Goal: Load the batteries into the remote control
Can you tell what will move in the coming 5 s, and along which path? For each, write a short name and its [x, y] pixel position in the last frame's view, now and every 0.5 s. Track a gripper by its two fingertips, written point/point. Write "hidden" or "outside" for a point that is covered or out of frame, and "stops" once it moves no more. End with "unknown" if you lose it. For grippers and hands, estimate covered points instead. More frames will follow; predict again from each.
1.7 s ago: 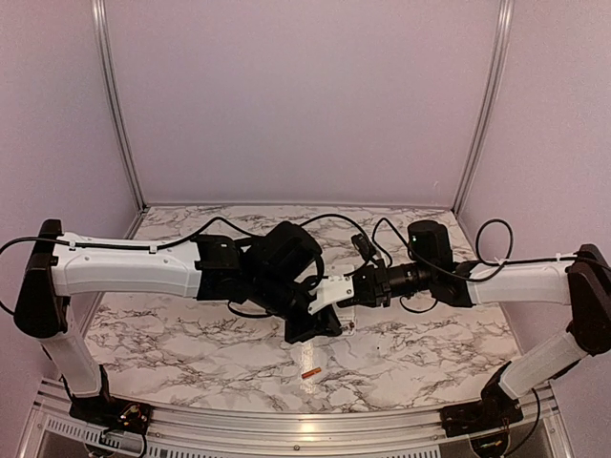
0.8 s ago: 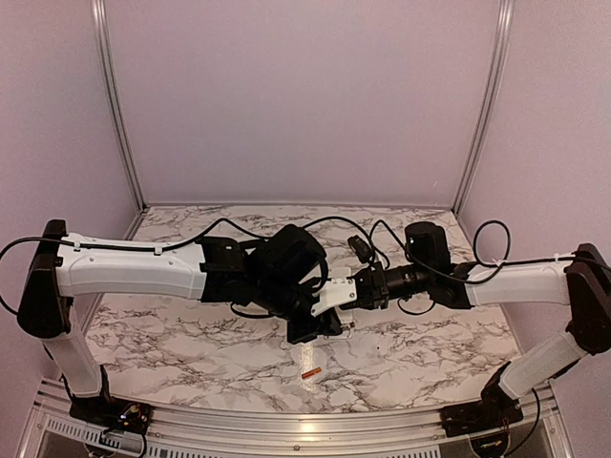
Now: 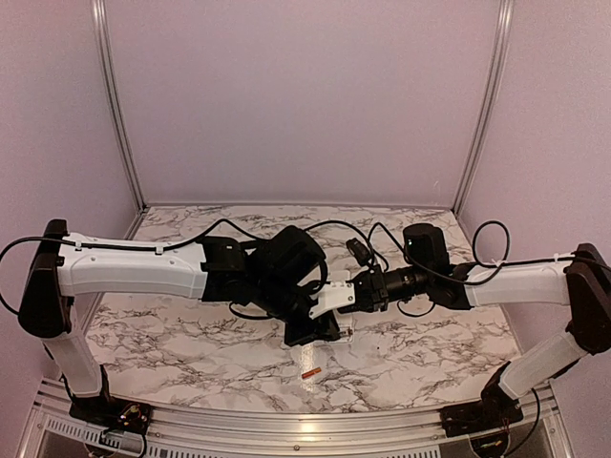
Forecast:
white remote control: [338, 306] [338, 306] [336, 303] [335, 302] [332, 296] [329, 291] [326, 288] stops
dark and orange battery: [339, 333] [338, 334] [336, 333] [335, 331] [330, 324] [325, 319] [321, 316] stops
robot's left gripper: [337, 332]/[337, 339] [335, 332]/[335, 343] [334, 326]/[336, 343] [330, 297]/[337, 323] [276, 279]/[304, 294] [293, 304]/[321, 308] [307, 309]/[335, 313] [313, 312]/[337, 315] [316, 314]/[335, 317] [317, 314]/[332, 316] [318, 312]/[330, 312]
robot's right gripper: [331, 300]/[332, 302] [331, 300]/[332, 302] [330, 298]/[331, 299] [330, 298]/[331, 300] [327, 287]/[328, 289] [324, 281]/[325, 283] [322, 279]/[323, 282] stops

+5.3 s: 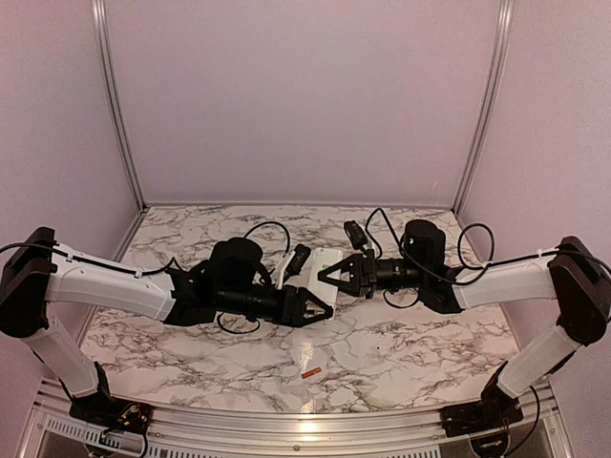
white remote control: [324, 283] [327, 279] [326, 283] [326, 284] [325, 287] [322, 291] [319, 296] [318, 299] [318, 299] [325, 299] [347, 296]
dark and orange battery: [318, 312] [324, 310] [321, 314] [321, 314] [322, 316] hidden hidden hidden hidden hidden [341, 323]
robot's left gripper: [322, 314]/[332, 314] [328, 311]/[331, 311] [320, 314]/[331, 317] [304, 296]/[319, 300] [291, 275]/[304, 310] [313, 308]/[317, 339] [321, 314]/[322, 338] [321, 322]/[321, 340] [321, 325]/[321, 336] [319, 308]/[321, 343] [306, 307]/[314, 336]
robot's right gripper: [318, 276]/[319, 279] [322, 270]/[322, 271] [320, 276]/[321, 278] [320, 276]/[321, 278] [321, 279]/[322, 281] [321, 281]/[321, 285] [314, 292]/[315, 295] [313, 289]/[314, 293] [313, 291]/[314, 295] [318, 287]/[319, 291] [343, 283]/[344, 285]

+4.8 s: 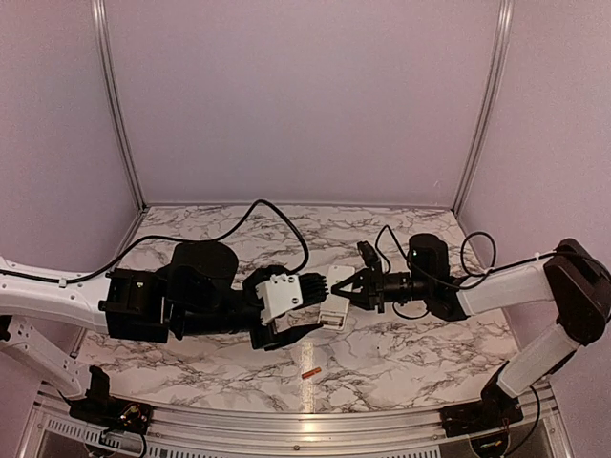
white remote control: [336, 298] [360, 294] [368, 291] [377, 287] [368, 293] [354, 302] [342, 310] [336, 315] [332, 318] stops
orange battery: [311, 373] [311, 373] [311, 373] [311, 373] [313, 360] [315, 344] [319, 335] [325, 341] hidden [325, 343] [322, 339]
dark and orange battery: [330, 323] [353, 322] [360, 320] [368, 316] [361, 322] [348, 332] [338, 339] [331, 344] [327, 348] [326, 349] [324, 344]
robot's left gripper: [312, 286]/[321, 325] [298, 330]/[305, 354] [308, 362]/[311, 376] [310, 370]/[312, 380] [309, 369]/[310, 372] [311, 325]/[312, 329] [311, 336]/[311, 340] [312, 338]/[312, 342] [317, 341]/[317, 345] [320, 336]/[319, 349] [311, 314]/[314, 336]
robot's right gripper: [333, 289]/[334, 292] [359, 280]/[359, 282] [365, 282]/[365, 282] [376, 278]/[376, 279] [374, 280]/[374, 281] [353, 292]/[353, 294] [337, 304]/[337, 306] [330, 307]/[330, 309] [326, 311]/[326, 314] stops

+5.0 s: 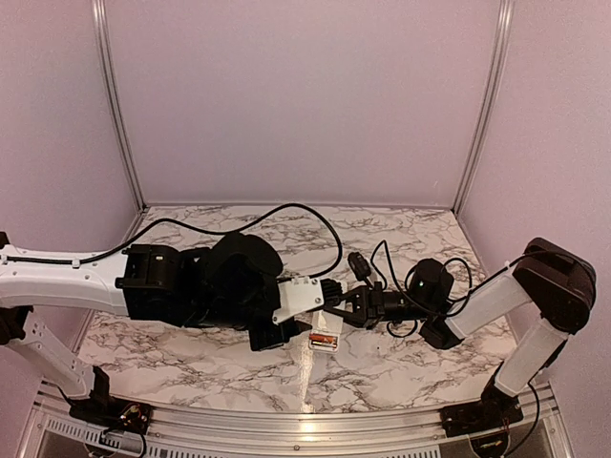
white remote control: [328, 315] [328, 314] [328, 314] [328, 313] [332, 304] [335, 294] stops
orange battery: [322, 338] [323, 337] [323, 337] [323, 336] [326, 328] [326, 316] stops
dark and orange battery: [324, 343] [324, 343] [324, 343] [324, 342] [326, 334] [325, 323] stops
robot's left gripper: [305, 308]/[309, 327] [300, 323]/[300, 324] [307, 329]/[307, 330] [309, 333]/[309, 333] [300, 315]/[303, 326] [299, 296]/[309, 308] [315, 298]/[324, 304] [314, 299]/[320, 303] [313, 310]/[318, 312] stops
robot's right gripper: [324, 307]/[324, 309] [325, 305]/[324, 307] [324, 304]/[324, 306] [324, 303]/[323, 305] [328, 295]/[327, 297] [332, 284]/[332, 287] stops

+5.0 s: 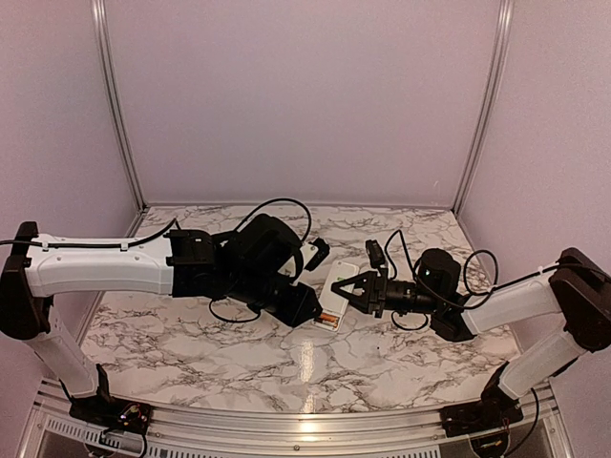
white remote control: [336, 296] [336, 296] [336, 296] [336, 297] [337, 297] [337, 297] [335, 285] [328, 278] stops
orange battery: [326, 317] [326, 317] [327, 318] [328, 318] [328, 318] [329, 318] [326, 308] [322, 304] stops
dark and orange battery: [325, 323] [325, 323] [326, 323] [327, 323] [327, 323] [328, 324] [325, 315] [320, 310] stops
robot's left gripper: [313, 308]/[319, 311] [312, 310]/[317, 313] [315, 311]/[317, 313] [317, 316]/[319, 316] [319, 314]/[320, 315] [315, 314]/[322, 320] [284, 290]/[312, 309] [304, 302]/[327, 314] [311, 296]/[327, 301] [316, 304]/[326, 307] [314, 306]/[328, 312]
robot's right gripper: [333, 286]/[333, 289] [333, 286]/[333, 289] [333, 287]/[333, 289] [333, 287]/[333, 290] [333, 287]/[334, 289] [334, 288]/[334, 291] [333, 282]/[333, 284] [324, 269]/[324, 271] stops

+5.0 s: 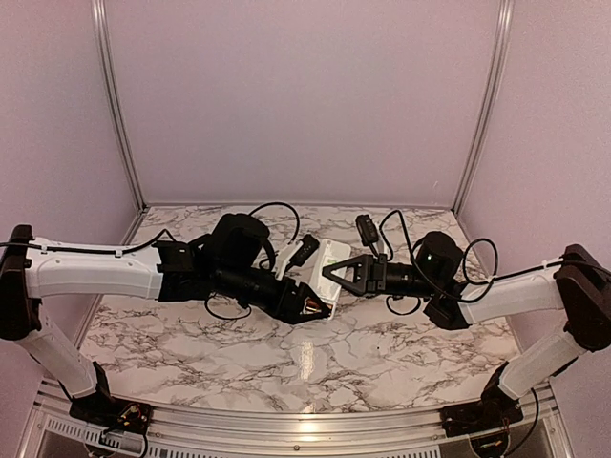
white remote control: [327, 279] [328, 276] [330, 279] [330, 306] [322, 320] [330, 316] [334, 312] [335, 311] [335, 311] [333, 312] [315, 327]
orange battery: [318, 304] [321, 302] [319, 305] [310, 330] [301, 341] [307, 333] hidden hidden hidden hidden hidden
dark and orange battery: [319, 311] [319, 309] [317, 312] [306, 335] [297, 346] [303, 337] hidden hidden hidden hidden [285, 332]
robot's left gripper: [314, 306]/[328, 312] [319, 289]/[327, 291] [324, 287]/[326, 288] [321, 313]/[322, 316] [312, 327]/[313, 329] [291, 265]/[309, 283] [321, 279]/[343, 312] [332, 291]/[345, 317] [332, 293]/[346, 323] [331, 298]/[341, 323] [315, 321]/[320, 343]
robot's right gripper: [323, 270]/[323, 272] [325, 266]/[324, 267] [327, 265]/[323, 268] [328, 278]/[325, 278] [331, 300]/[330, 300] [339, 290]/[340, 290] [343, 290]/[344, 292] [343, 289]/[344, 291] [344, 291]/[345, 294] [346, 287]/[348, 294] [377, 275]/[382, 285]

